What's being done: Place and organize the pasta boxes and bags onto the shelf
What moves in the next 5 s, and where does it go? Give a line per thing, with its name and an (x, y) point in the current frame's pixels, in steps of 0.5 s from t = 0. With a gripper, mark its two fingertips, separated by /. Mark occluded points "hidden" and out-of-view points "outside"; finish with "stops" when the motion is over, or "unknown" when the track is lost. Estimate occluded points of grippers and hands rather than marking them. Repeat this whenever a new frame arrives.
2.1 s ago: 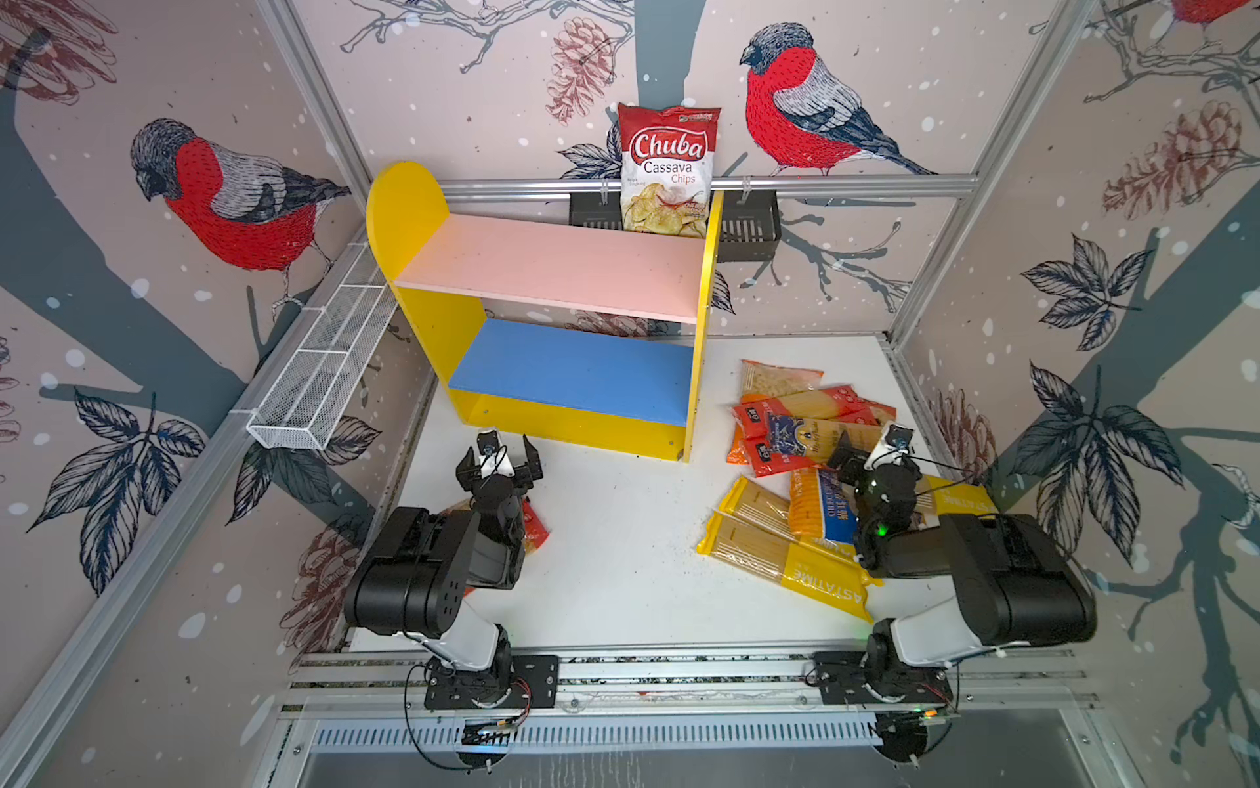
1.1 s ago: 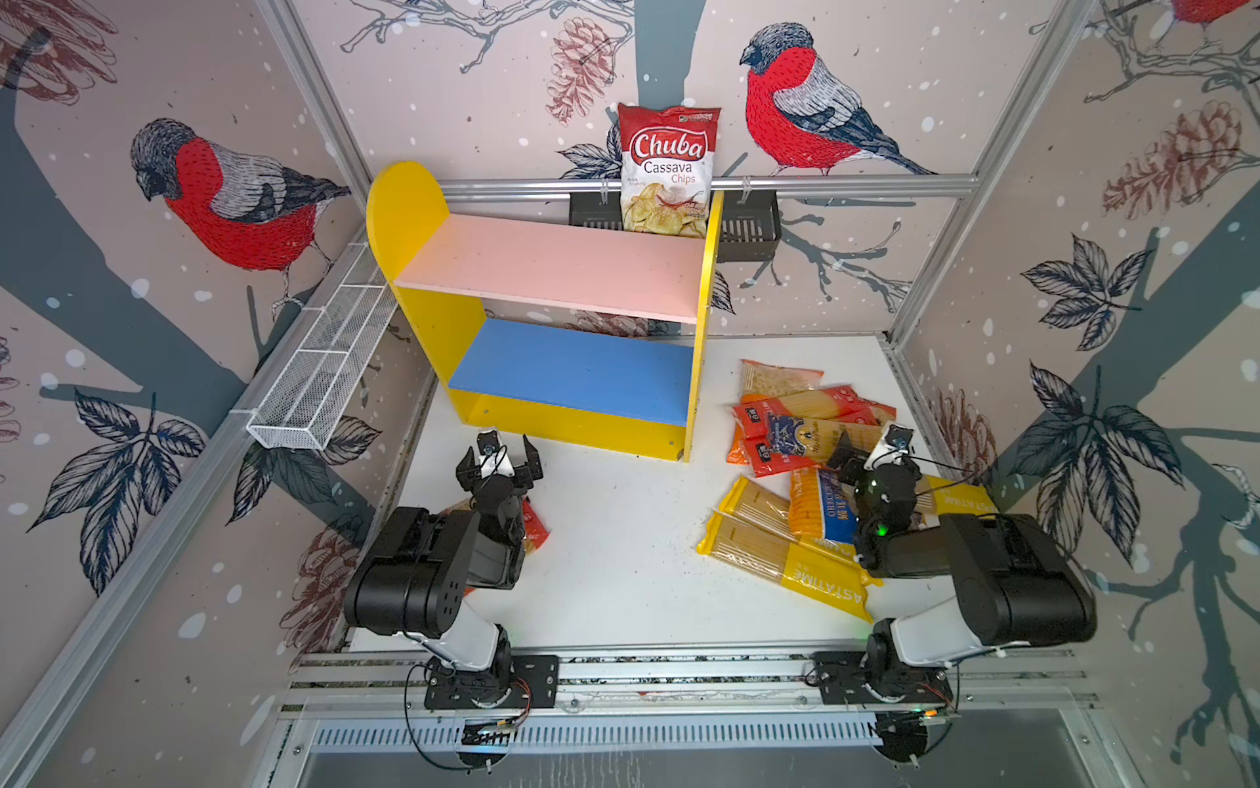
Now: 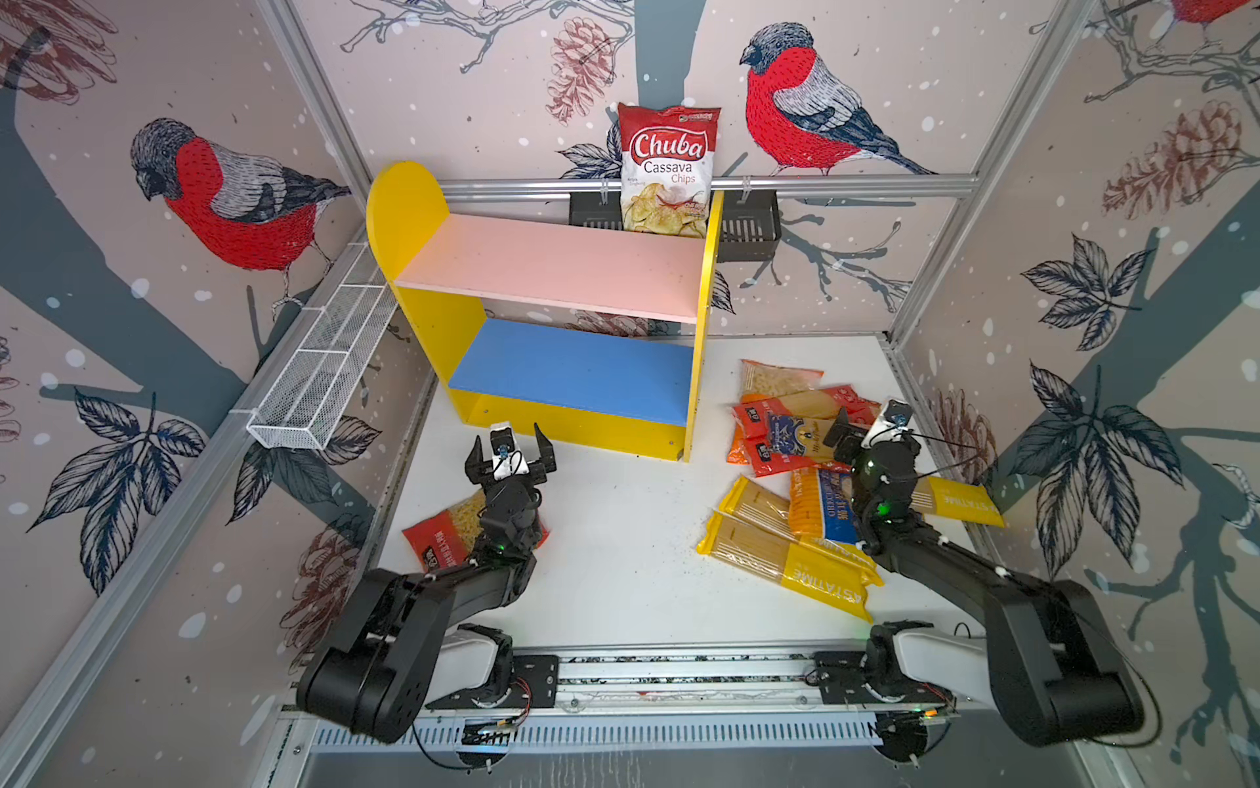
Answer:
yellow spaghetti bag: (785, 563) (785, 563) (785, 563) (785, 563) (785, 563) (767, 556) (718, 535) (708, 539) (661, 572) (654, 573) (643, 571)
robot's left gripper: (481, 437)/(534, 426) (485, 445)/(528, 421) (564, 482)/(602, 474) (622, 510)/(659, 511) (618, 509)/(652, 508) (615, 503)/(648, 501) (615, 509)/(646, 507) (665, 543)/(691, 542) (602, 524)/(626, 513) (615, 564)/(628, 557) (610, 533)/(617, 529)
robot's right gripper: (843, 410)/(894, 426) (815, 419)/(845, 439) (746, 479)/(780, 490) (724, 514)/(747, 516) (716, 539)/(744, 536) (706, 543)/(733, 538) (666, 501)/(690, 503) (709, 520)/(732, 522) (669, 544)/(692, 545) (658, 563)/(669, 564) (652, 558)/(653, 559)

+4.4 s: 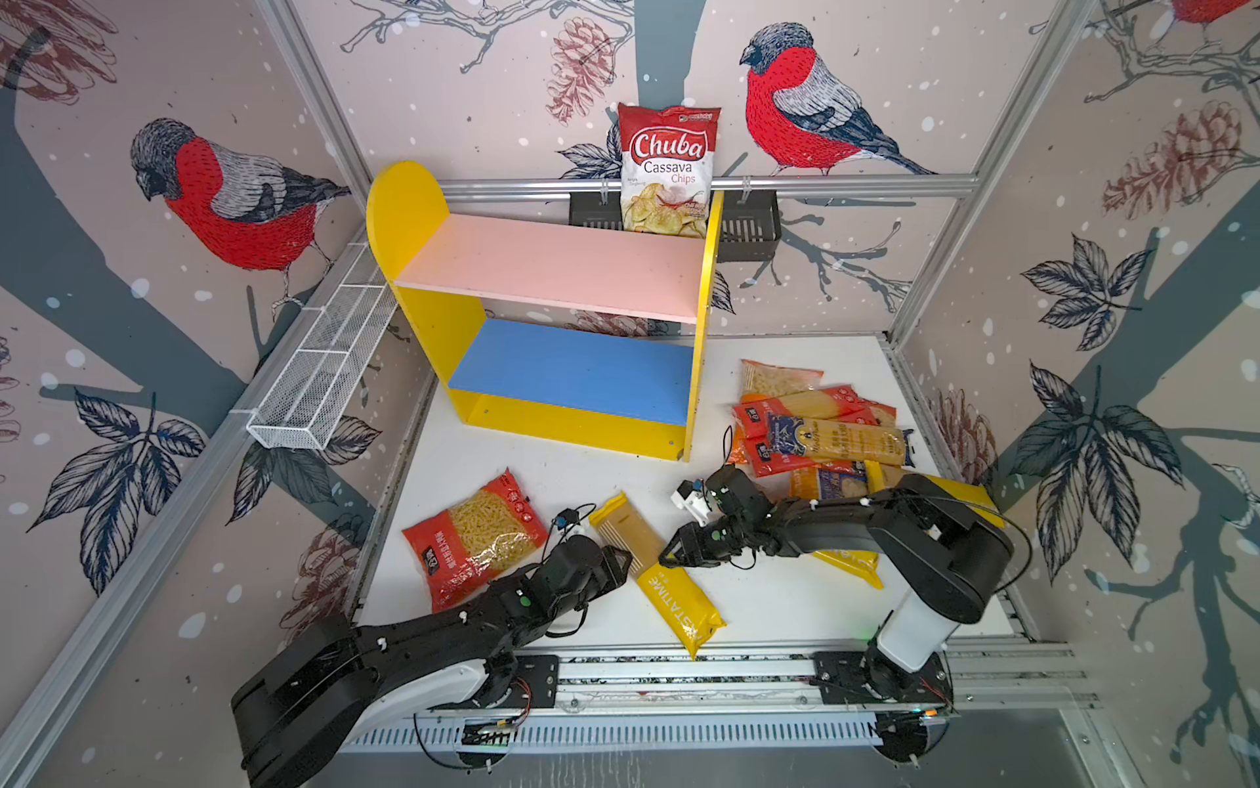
yellow spaghetti bag: (656, 573) (644, 572) (645, 545) (632, 489) (624, 470) (619, 460) (620, 447) (618, 418) (612, 378) (603, 353) (594, 354)
robot's left gripper: (613, 565)/(630, 557) (611, 539)/(617, 535) (592, 525)/(610, 509) (589, 478)/(602, 465) (611, 436)/(617, 435) (615, 420)/(616, 421) (622, 408)/(624, 407) (619, 396)/(621, 396) (563, 411)/(575, 411) (570, 441)/(572, 443) (578, 416)/(578, 414)
robot's right gripper: (661, 562)/(673, 563) (652, 559)/(654, 560) (650, 537)/(651, 537) (638, 479)/(638, 480) (630, 472)/(630, 472) (636, 464)/(638, 462) (617, 490)/(629, 479) (618, 473)/(620, 470) (608, 419)/(610, 418) (584, 381)/(587, 382) (574, 380)/(577, 383)

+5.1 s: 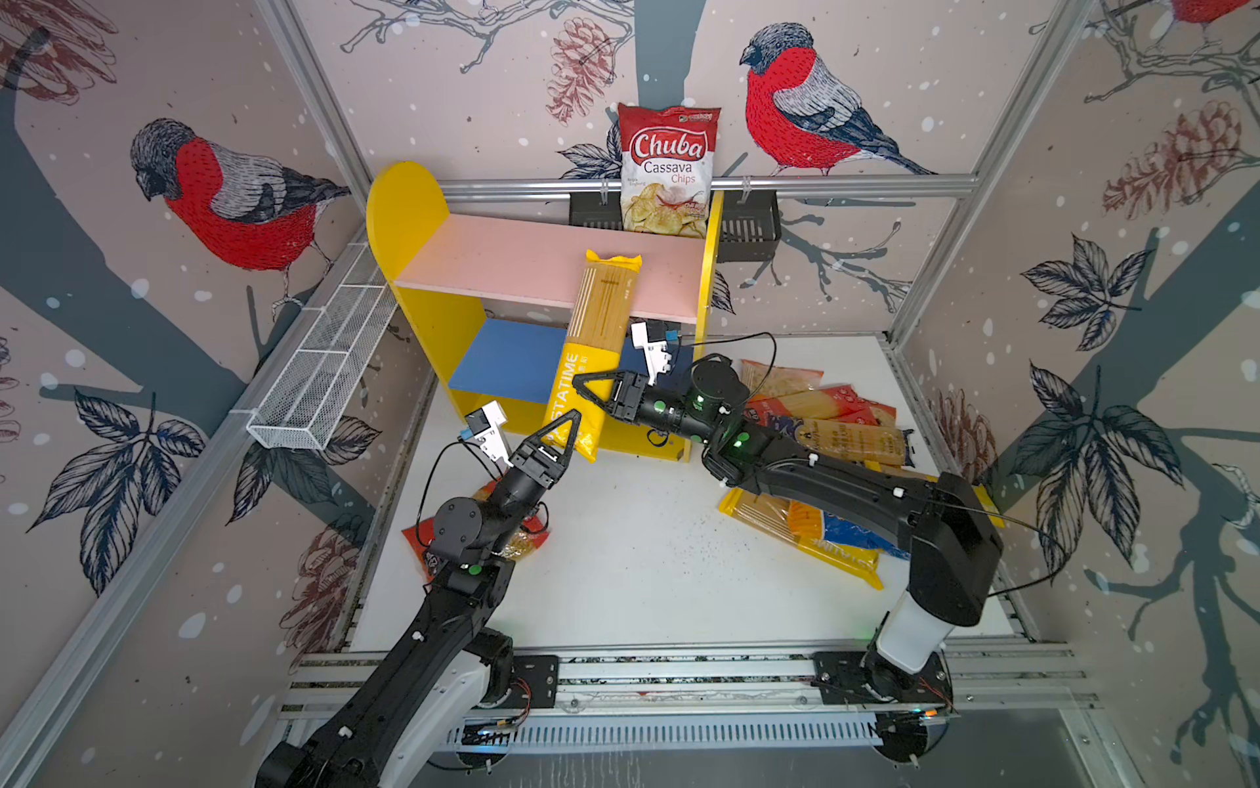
yellow spaghetti bag: (593, 355) (587, 325) (526, 266) (462, 262) (449, 261) (443, 257) stops
yellow spaghetti bag: (801, 532) (801, 532) (801, 532) (801, 532) (801, 532) (801, 532) (801, 532) (801, 532) (801, 532) (794, 532) (747, 531)
robot's left gripper: (578, 414)/(577, 412) (571, 379)/(572, 376) (513, 310)/(514, 303) (452, 294)/(453, 286) (437, 320)/(437, 294) (427, 295)/(427, 288) (424, 297)/(424, 288) (421, 334)/(428, 307) (579, 451)/(606, 449) (664, 515)/(695, 523) (639, 509)/(671, 511)
robot's right gripper: (574, 379)/(577, 381) (585, 352)/(590, 357) (635, 415)/(639, 416) (641, 479)/(655, 477) (633, 484)/(650, 481) (631, 484)/(648, 481) (630, 484)/(648, 481) (646, 480)/(665, 479) (711, 478)/(738, 484) (741, 507)/(772, 513) (673, 509)/(702, 510)

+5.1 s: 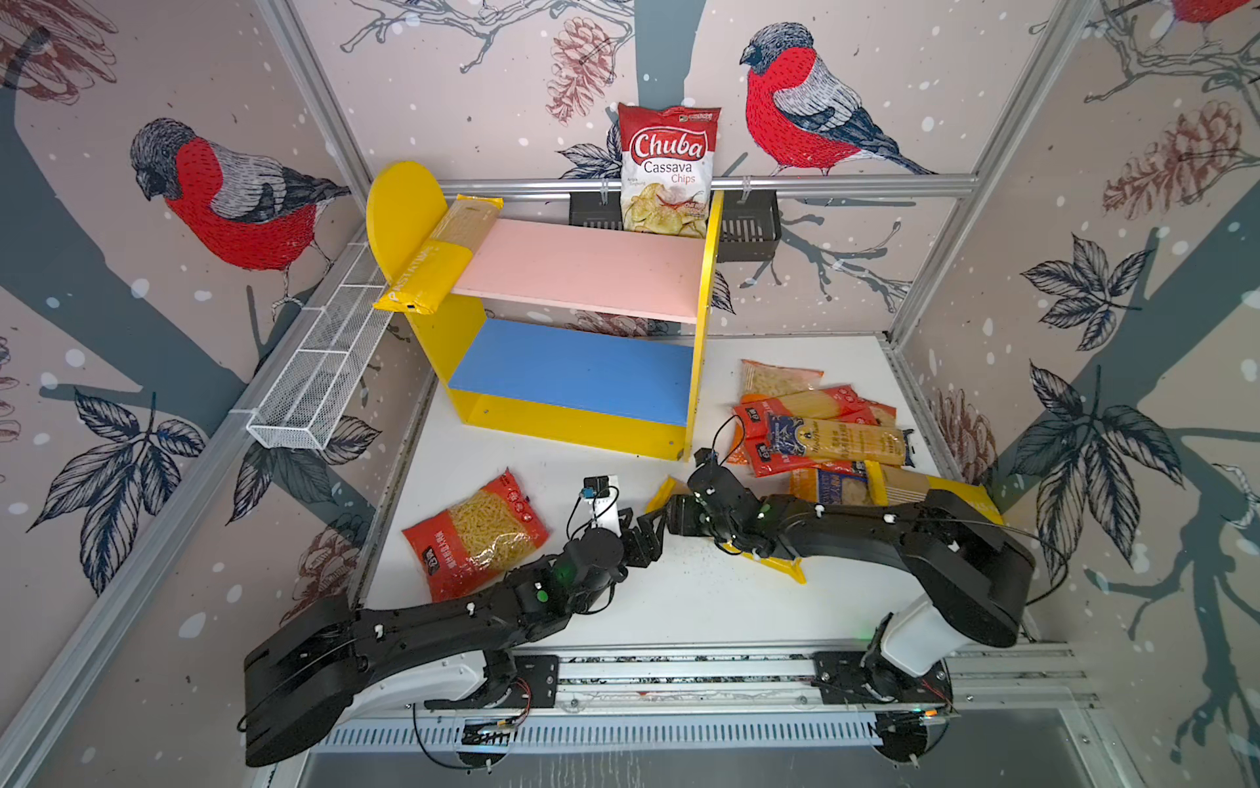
yellow spaghetti bag: (728, 530) (730, 530) (703, 548) (686, 553) (672, 559) (664, 561) (663, 556) (665, 547) (667, 538) (665, 521) (662, 502)
robot's left gripper: (633, 511)/(665, 511) (666, 541)/(697, 544) (649, 549)/(676, 542) (627, 543)/(652, 532) (633, 549)/(643, 544) (631, 544)/(637, 541) (619, 524)/(624, 521) (631, 538)/(638, 534) (646, 541)/(653, 538) (623, 510)/(637, 504) (623, 478)/(642, 477)
robot's right gripper: (663, 511)/(691, 512) (731, 499)/(758, 505) (692, 529)/(719, 532) (683, 517)/(705, 522) (668, 536)/(684, 538) (668, 543)/(669, 543) (670, 521)/(671, 521) (675, 507)/(688, 513) (668, 517)/(679, 519) (671, 521)/(672, 522) (671, 484)/(672, 483)

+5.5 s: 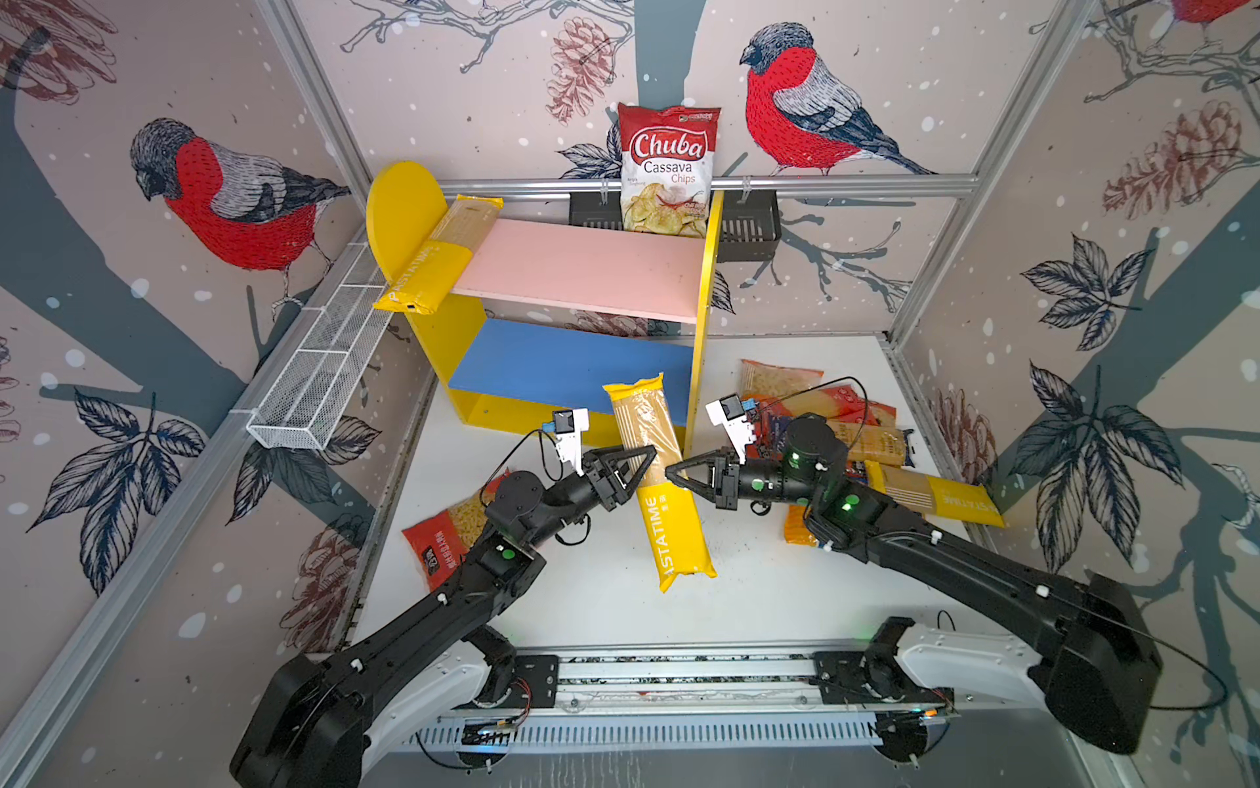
yellow spaghetti bag: (659, 483) (659, 465) (658, 444) (652, 412) (646, 364) (644, 345) (639, 335) (615, 310) (536, 266) (498, 265) (500, 270)
robot's left gripper: (643, 446)/(654, 450) (655, 431)/(659, 433) (662, 411)/(665, 413) (620, 409)/(631, 416) (621, 444)/(632, 453) (617, 420)/(622, 424) (615, 413)/(616, 414) (602, 376)/(604, 375) (511, 308)/(514, 303) (474, 313)/(475, 296) (486, 320)/(486, 305)
robot's right gripper: (666, 471)/(667, 470) (667, 469)/(670, 465) (661, 483)/(663, 478) (651, 441)/(653, 438) (639, 387)/(641, 386) (630, 381)/(632, 380) (633, 373)/(636, 371) (657, 383)/(659, 379) (650, 440)/(656, 440) (634, 460)/(642, 461) (626, 465)/(634, 466)

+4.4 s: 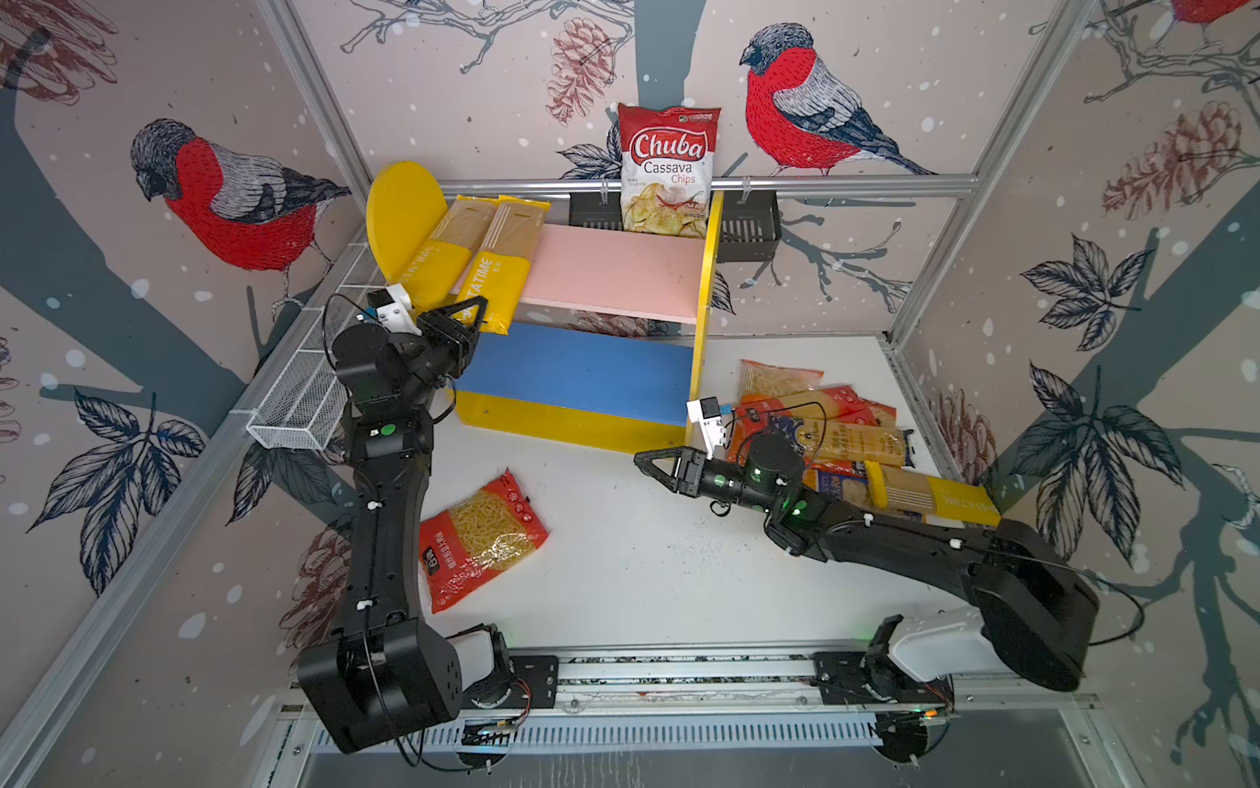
robot's left gripper: (481, 307)/(482, 298) (482, 321)/(482, 302) (481, 309)/(481, 303) (478, 304)/(478, 299) (474, 302)/(474, 289) (498, 348)/(507, 330) (568, 449)/(590, 448) (637, 502)/(666, 510) (700, 507)/(733, 527) (687, 495)/(720, 517) (683, 490)/(715, 513)
robot's right gripper: (636, 458)/(643, 459) (627, 466)/(636, 467) (630, 470)/(638, 471) (630, 468)/(639, 469) (633, 470)/(641, 471) (635, 476)/(645, 477) (662, 460)/(674, 463) (755, 444)/(780, 451) (867, 459)/(900, 476) (871, 484)/(902, 499) (870, 485)/(891, 494)

